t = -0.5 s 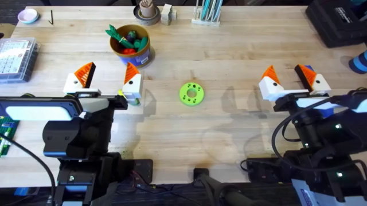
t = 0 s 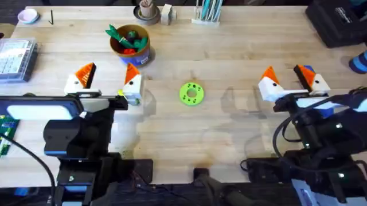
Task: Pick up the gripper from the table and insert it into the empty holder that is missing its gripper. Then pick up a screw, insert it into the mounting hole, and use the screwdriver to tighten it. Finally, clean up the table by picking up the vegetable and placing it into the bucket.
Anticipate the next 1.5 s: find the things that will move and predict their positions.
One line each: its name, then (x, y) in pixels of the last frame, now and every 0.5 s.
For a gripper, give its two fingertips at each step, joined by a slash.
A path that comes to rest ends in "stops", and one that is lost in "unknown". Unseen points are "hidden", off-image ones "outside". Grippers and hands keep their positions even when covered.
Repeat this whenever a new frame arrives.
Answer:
left gripper: (94, 64)/(129, 62) (79, 65)/(117, 65) (71, 62)/(108, 63) (80, 67)/(114, 68)
right gripper: (271, 66)/(295, 66) (275, 69)/(300, 70) (286, 57)/(314, 60) (287, 52)/(313, 57)

